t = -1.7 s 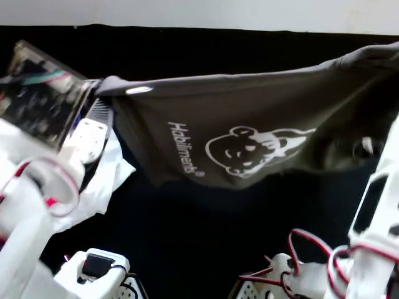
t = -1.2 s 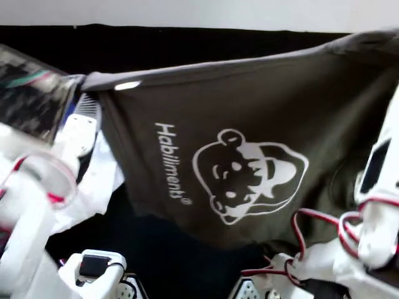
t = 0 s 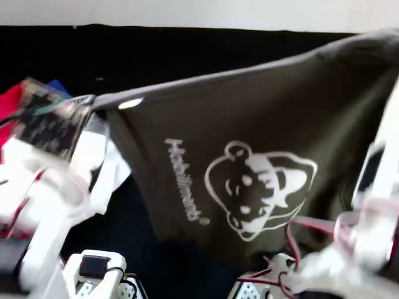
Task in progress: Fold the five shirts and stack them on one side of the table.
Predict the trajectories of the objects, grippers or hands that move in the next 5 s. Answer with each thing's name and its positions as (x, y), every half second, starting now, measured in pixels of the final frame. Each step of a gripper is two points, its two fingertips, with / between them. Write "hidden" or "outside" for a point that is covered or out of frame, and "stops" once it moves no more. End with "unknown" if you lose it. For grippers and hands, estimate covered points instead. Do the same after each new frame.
dark gray printed shirt: (263, 149) (256, 135) (252, 125) (248, 115) (240, 130) (240, 147) (240, 153) (240, 157) (240, 159) stops
left gripper: (100, 109)/(94, 102) (124, 81)/(120, 76) (143, 62)/(140, 57) (140, 50)/(137, 45) (143, 78)/(141, 74) (140, 114)/(138, 110) (142, 143)/(139, 140) (145, 171)/(142, 168) (146, 179)/(142, 176) (150, 184)/(141, 179) (148, 165)/(130, 153)
right gripper: outside outside (349, 35)/(355, 33) (343, 24)/(348, 22) (314, 64)/(320, 62) (304, 103)/(309, 102) (312, 132)/(317, 131) (322, 158)/(327, 159) (320, 175)/(325, 176) (316, 188)/(325, 191) (319, 182)/(337, 187)

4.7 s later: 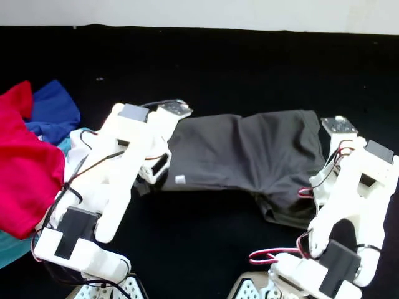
dark gray printed shirt: (241, 161) (240, 161) (240, 161) (236, 153) stops
white shirt: (79, 181) (79, 181) (79, 181) (79, 181) (79, 181) (79, 181) (70, 183) (63, 185) (56, 187) (49, 189) (49, 189)
red shirt: (26, 164) (26, 164) (26, 164) (26, 164) (26, 164) (26, 164) (22, 163) (19, 163) (16, 162) stops
blue shirt: (52, 115) (52, 115) (52, 115) (52, 115) (52, 115) (52, 115) (51, 115) (49, 116) (46, 118) stops
left gripper: (156, 188)/(139, 180) (151, 156)/(134, 146) (156, 133)/(143, 130) (142, 119)/(137, 117) (128, 113)/(117, 112) (121, 141)/(110, 138) (70, 178)/(62, 174) (91, 179)/(83, 175) (111, 180)/(104, 176) (132, 181)/(125, 177) (134, 176)/(127, 172)
right gripper: (316, 192)/(332, 197) (309, 169)/(327, 173) (287, 138)/(302, 138) (303, 129)/(311, 129) (317, 113)/(324, 114) (328, 107)/(335, 108) (328, 129)/(335, 131) (314, 151)/(322, 152) (301, 173)/(308, 174) (287, 195)/(294, 196) (283, 201)/(290, 201)

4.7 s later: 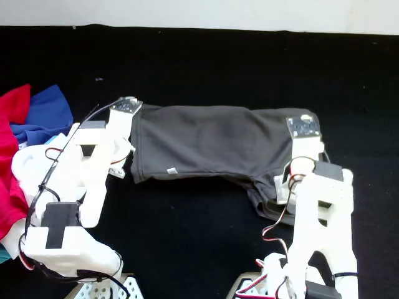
left gripper: (118, 176)/(112, 173) (137, 173)/(130, 169) (126, 165)/(119, 162) (125, 144)/(119, 142) (145, 140)/(139, 138) (148, 135)/(142, 133) (148, 130)/(142, 128) (149, 125)/(143, 123) (143, 126)/(137, 124) (130, 129)/(123, 127) (139, 125)/(133, 124)
right gripper: (284, 201)/(291, 201) (283, 201)/(290, 201) (282, 201)/(289, 202) (295, 181)/(302, 182) (305, 143)/(312, 144) (307, 132)/(314, 133) (309, 127)/(316, 128) (288, 124)/(294, 125) (303, 124)/(309, 125) (307, 113)/(313, 114) (303, 109)/(310, 111)

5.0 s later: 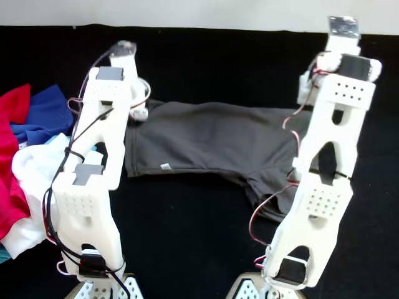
left gripper: (139, 126)/(133, 125) (145, 111)/(140, 111) (141, 117)/(135, 116) (137, 123)/(131, 122) (132, 128)/(126, 127) (139, 142)/(132, 140) (144, 157)/(138, 155) stops
right gripper: (303, 108)/(310, 110) (297, 121)/(305, 123) (294, 130)/(303, 131) (291, 138)/(300, 139) (288, 146)/(298, 147) (272, 197)/(287, 196) (261, 210)/(279, 207) (262, 206)/(279, 202) (251, 216)/(269, 211) (267, 204)/(274, 202) (277, 166)/(283, 164)

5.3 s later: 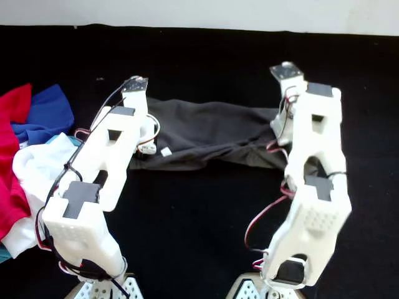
left gripper: (144, 159)/(138, 156) (144, 159)/(138, 156) (144, 159)/(138, 156) (144, 159)/(138, 156) (144, 159)/(138, 156) (144, 159)/(138, 156) (144, 159)/(138, 156) (146, 148)/(134, 147) (150, 135)/(128, 134) (159, 137)/(139, 134) (178, 131)/(164, 128)
right gripper: (282, 143)/(289, 141) (290, 123)/(296, 123) (289, 128)/(298, 127) (274, 155)/(285, 155) (284, 148)/(291, 148) (270, 142)/(277, 141) (257, 136)/(264, 135) (276, 137)/(283, 137) (287, 171)/(294, 171) (295, 209)/(301, 211) (294, 220)/(301, 221)

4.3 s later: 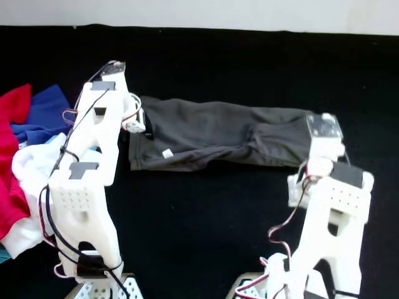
dark gray printed shirt: (225, 135) (228, 134) (231, 134) (235, 134) (240, 134) (236, 137) (239, 137) (242, 137) (238, 138) stops
left gripper: (152, 140)/(129, 136) (171, 134)/(154, 131) (190, 128)/(179, 125) (213, 124)/(207, 122) (251, 133)/(245, 129) (210, 115)/(204, 112) (230, 127)/(224, 124) (249, 140)/(244, 136) (221, 131)/(215, 128) (248, 135)/(243, 131) (251, 140)/(242, 134)
right gripper: (295, 205)/(302, 206) (294, 215)/(301, 217) (294, 226)/(300, 228) (294, 234)/(300, 237) stops

